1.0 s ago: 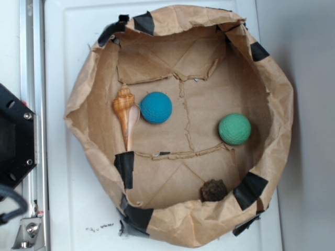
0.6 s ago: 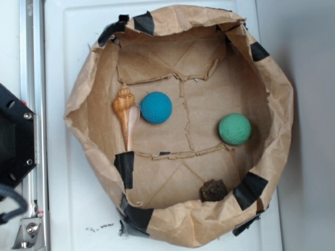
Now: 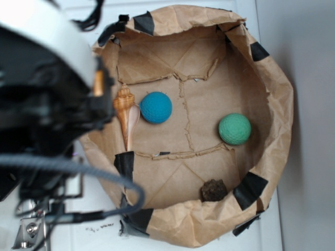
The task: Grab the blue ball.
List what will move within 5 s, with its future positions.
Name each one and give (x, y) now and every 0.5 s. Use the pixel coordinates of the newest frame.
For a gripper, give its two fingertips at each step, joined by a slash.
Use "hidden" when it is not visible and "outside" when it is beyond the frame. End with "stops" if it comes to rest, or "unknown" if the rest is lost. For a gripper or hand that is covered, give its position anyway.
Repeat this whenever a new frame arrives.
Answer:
black robot gripper: (44, 170)/(44, 65) (149, 146)/(149, 65) (174, 133)/(174, 65) (165, 138)/(166, 74) (163, 139)/(165, 76) (158, 142)/(161, 83) (149, 143)/(156, 86) (154, 135)/(159, 80) (155, 128)/(160, 76) (151, 127)/(158, 77) (152, 122)/(158, 81)

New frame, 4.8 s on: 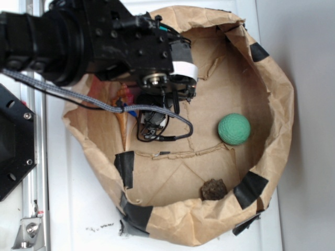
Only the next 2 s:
black robot gripper: (151, 124)/(157, 79) (154, 117)/(159, 83) (154, 116)/(159, 84) (177, 133)/(183, 95) (191, 144)/(198, 102)

